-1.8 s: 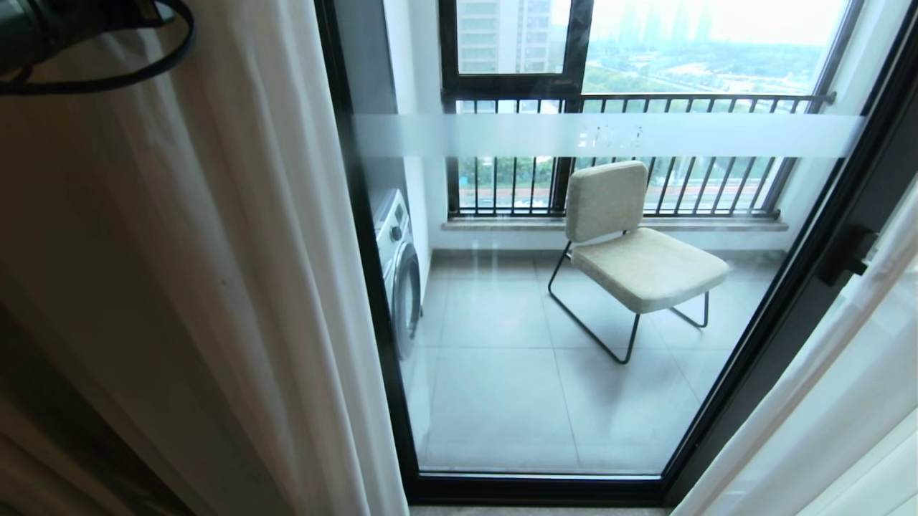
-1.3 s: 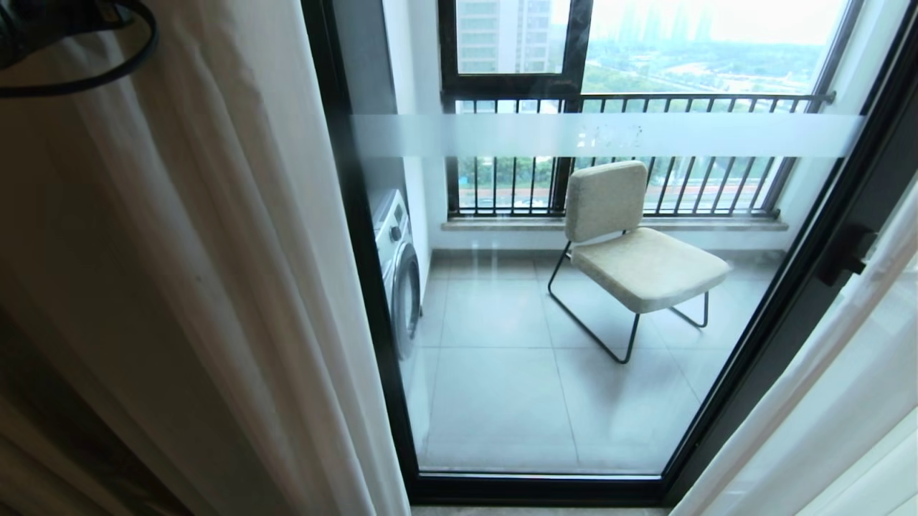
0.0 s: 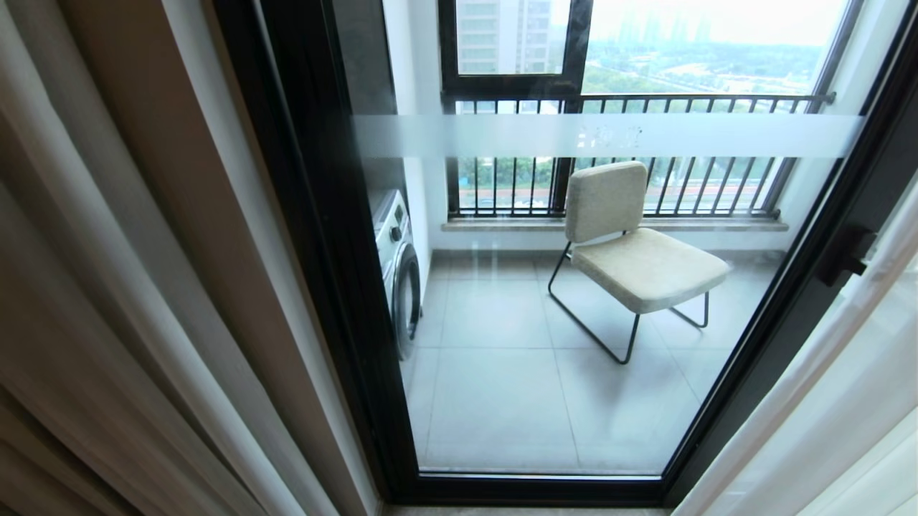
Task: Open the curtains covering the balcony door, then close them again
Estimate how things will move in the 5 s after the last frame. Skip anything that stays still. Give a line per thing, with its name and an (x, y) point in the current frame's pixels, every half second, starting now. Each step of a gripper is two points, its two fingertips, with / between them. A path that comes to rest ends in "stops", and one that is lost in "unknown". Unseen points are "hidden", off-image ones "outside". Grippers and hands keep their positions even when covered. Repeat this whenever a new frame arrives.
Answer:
beige sheer curtain: (109, 322) (86, 368) (84, 372) (87, 367) stops

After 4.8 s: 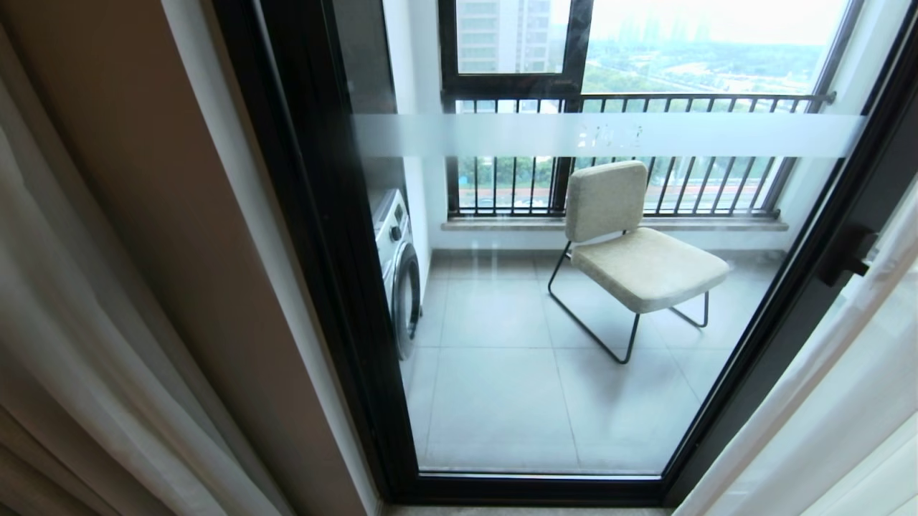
beige sheer curtain: (842, 406) (842, 406) (842, 406) (842, 406) (842, 406) (842, 406) (842, 406) (842, 406) (842, 406) (842, 406) (852, 428)
left gripper: outside (107, 412)/(101, 402) (80, 510)/(73, 503) outside outside outside outside outside outside outside outside

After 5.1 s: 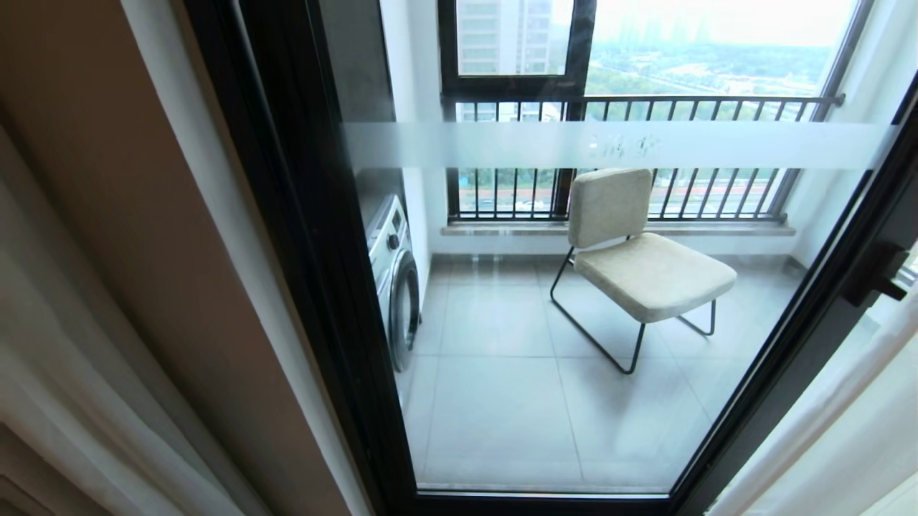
beige sheer curtain: (82, 383) (82, 383) (81, 385) (78, 400) (70, 426) (63, 445) (60, 454) stops
beige sheer curtain: (855, 434) (855, 434) (852, 429) (842, 408) (826, 356) (806, 308) (794, 285) (791, 283) stops

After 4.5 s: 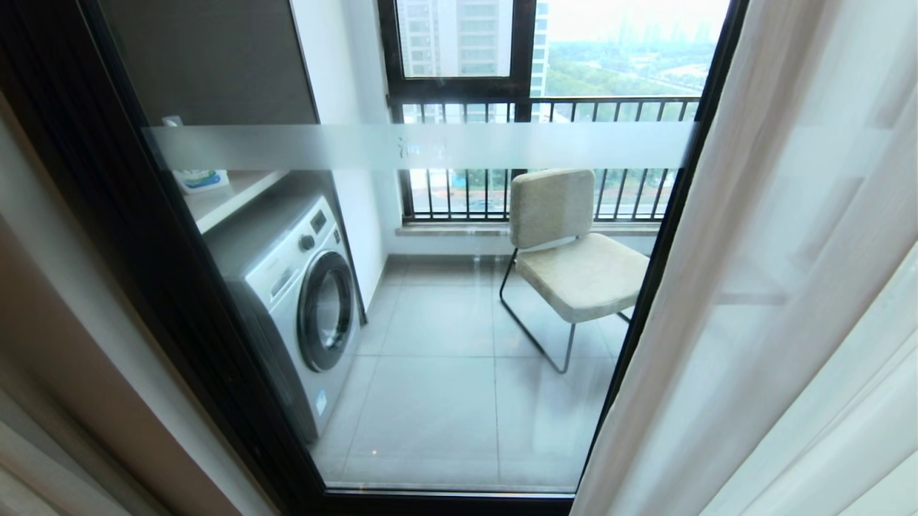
beige sheer curtain: (787, 281) (787, 281) (787, 281) (787, 281) (786, 280) (784, 279) (782, 278) (787, 282) (792, 286) (801, 294) (820, 302)
right gripper: outside outside (855, 202)/(874, 185) (828, 172)/(878, 132) (790, 130)/(853, 93) (751, 87)/(821, 58) (711, 44)/(789, 23) (747, 37)/(801, 21) (783, 29)/(812, 19) (829, 26)/(838, 20) (875, 34)/(883, 28)

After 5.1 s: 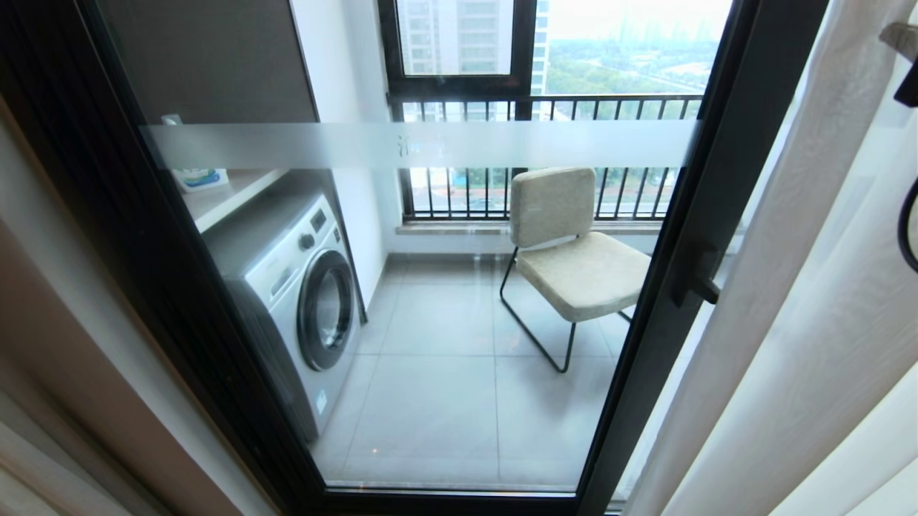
beige sheer curtain: (823, 302) (818, 298) (821, 305) (823, 308) (825, 309) (827, 311) (830, 312) (836, 312) (840, 320) (834, 316) (820, 304)
right gripper: (882, 36)/(891, 30) (908, 53)/(915, 48) outside outside outside outside outside outside outside outside outside

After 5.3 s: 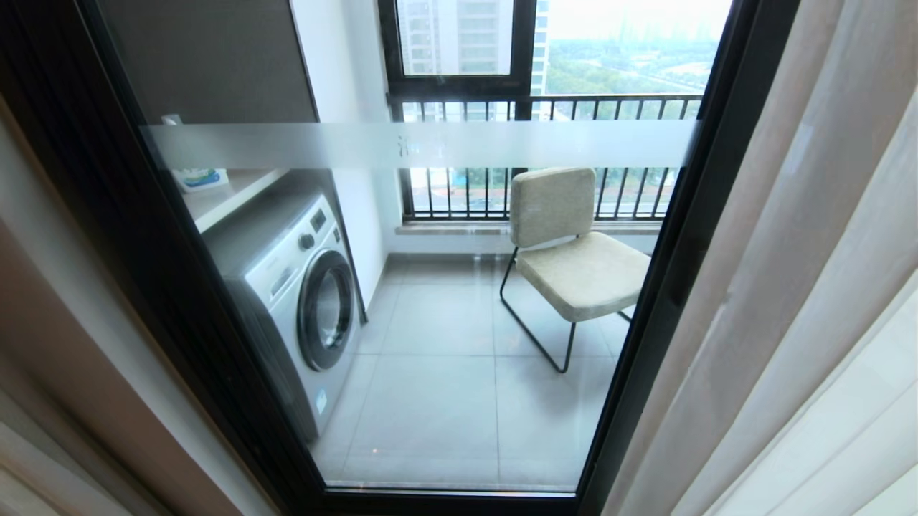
beige sheer curtain: (809, 294) (800, 289) (792, 285) (786, 281) (790, 281) (794, 283) (795, 283) (791, 282) stops

